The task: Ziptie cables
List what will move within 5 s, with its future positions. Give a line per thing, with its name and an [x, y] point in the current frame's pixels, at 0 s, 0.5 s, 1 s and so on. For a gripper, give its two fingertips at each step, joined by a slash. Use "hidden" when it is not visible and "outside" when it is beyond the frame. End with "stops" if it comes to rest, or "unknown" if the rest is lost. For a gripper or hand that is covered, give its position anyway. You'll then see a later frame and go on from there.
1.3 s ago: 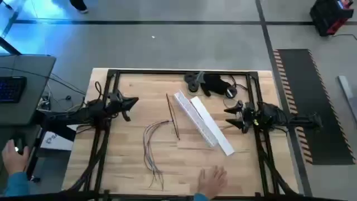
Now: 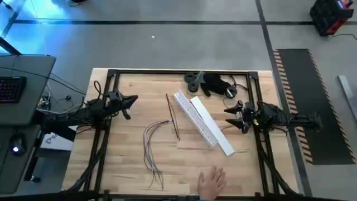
bundle of thin cables: [150, 150] [150, 150] [150, 150] [150, 150] [150, 150] [150, 147] [136, 128] [134, 128] [148, 141] [161, 150] [172, 157]
left gripper: [138, 98]/[138, 96] [147, 105]/[147, 101] [156, 111]/[156, 105] [166, 118]/[165, 110] [171, 120]/[171, 114] [168, 113]/[168, 111] [141, 105]/[141, 104] [153, 118]/[153, 116] [180, 135]/[182, 132] [193, 145]/[198, 141] [202, 149]/[209, 145]

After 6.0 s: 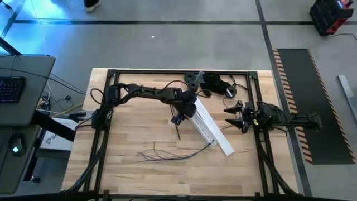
white slotted cable duct: [195, 118] [191, 110] [182, 92] [175, 95] [175, 97] [172, 92] stops
black zip tie: [173, 116] [168, 119] stops
black zip tie: [175, 116] [168, 119] stops
left gripper: [187, 117]/[195, 110] [186, 112]/[189, 107] [177, 94]/[178, 89] [171, 98]/[171, 93] [171, 100]/[172, 93] [173, 95]/[172, 85] [170, 120]/[169, 113] [169, 123]/[168, 116] [168, 126]/[167, 119] [165, 128]/[163, 121] [159, 127]/[157, 121]
right gripper: [225, 120]/[224, 111] [225, 120]/[224, 111] [225, 120]/[224, 111] [225, 120]/[224, 111] [225, 120]/[224, 111] [225, 120]/[224, 111] [226, 122]/[223, 113] [214, 119]/[214, 110] [203, 116]/[204, 106] [186, 115]/[189, 105] [177, 136]/[180, 124]

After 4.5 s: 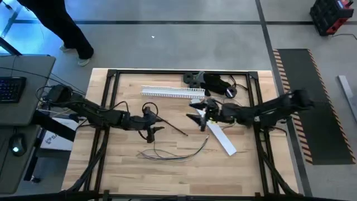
black zip tie: [166, 120] [166, 120] [166, 120] [166, 121] [166, 121] [166, 121] [166, 119] [178, 127] [197, 142] [203, 148] [209, 169]
left gripper: [165, 128]/[163, 121] [159, 127]/[157, 121] [159, 127]/[157, 121] [159, 127]/[157, 121] [159, 127]/[157, 121] [159, 127]/[157, 121] [159, 127]/[157, 121] [158, 135]/[158, 128] [156, 149]/[159, 142] [155, 158]/[159, 150] [157, 153]/[159, 149]
right gripper: [186, 115]/[189, 105] [177, 136]/[180, 124] [182, 136]/[184, 128] [183, 133]/[184, 131] [183, 133]/[184, 131] [183, 133]/[184, 131] [185, 130]/[185, 127] [200, 136]/[200, 133] [222, 152]/[223, 150] [227, 161]/[229, 159] [235, 183]/[236, 181]

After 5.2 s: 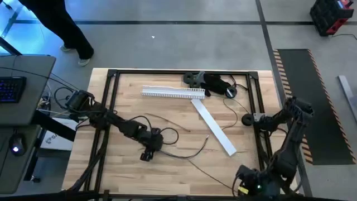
black zip tie: [211, 177] [215, 180] [209, 180] [203, 172] [203, 162] [197, 157] [189, 152] [181, 146] [180, 145] [183, 140] [191, 140]
left gripper: [157, 151]/[159, 149] [160, 150]/[161, 148] [162, 152]/[163, 149] [161, 153]/[162, 151] [162, 153]/[164, 149] [167, 149]/[169, 144] [170, 146]/[172, 139] [169, 144]/[170, 138] [169, 142]/[170, 136] [171, 138]/[170, 131] [170, 147]/[169, 141]
right gripper: [238, 192]/[239, 190] [235, 194]/[236, 192] [226, 186]/[227, 184] [222, 178]/[223, 176] [219, 175]/[220, 173] [210, 172]/[212, 170] [202, 166]/[203, 165] [193, 158]/[194, 157] [192, 159]/[193, 157] [194, 157]/[195, 155] [196, 165]/[199, 160]

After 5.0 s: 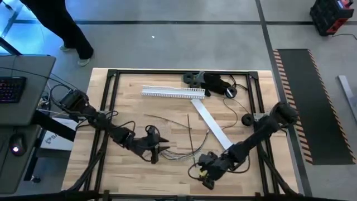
black zip tie: [168, 120] [168, 120] [168, 120] [169, 120] [172, 120] [175, 121] [177, 121] stops
left gripper: [170, 147]/[169, 141] [181, 148]/[180, 142] [187, 154]/[185, 148] [188, 157]/[187, 151] [190, 159]/[190, 152] [191, 161]/[193, 154] [193, 162]/[195, 155] [194, 162]/[194, 158] [195, 162]/[194, 160] stops
right gripper: [196, 165]/[199, 160] [199, 161]/[196, 151] [200, 167]/[194, 159] [195, 166]/[193, 162] [194, 164]/[193, 161] [193, 163]/[193, 160] [193, 161]/[194, 158] [200, 157]/[199, 151] [208, 153]/[205, 143] [198, 131]/[201, 123] [195, 127]/[197, 119]

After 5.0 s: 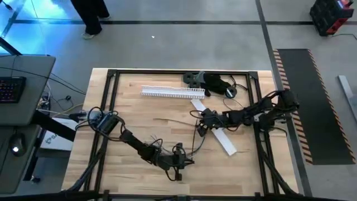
left gripper: [195, 162]/[194, 161] [195, 162]/[194, 161] [195, 162]/[194, 161] [196, 160]/[195, 158] [196, 157]/[196, 155] [196, 154]/[196, 151] [193, 154]/[193, 152] [194, 152]/[194, 151] stops
right gripper: [195, 127]/[197, 119] [194, 129]/[196, 124] [193, 131]/[194, 128] [193, 134]/[194, 131] [194, 136]/[194, 134] stops

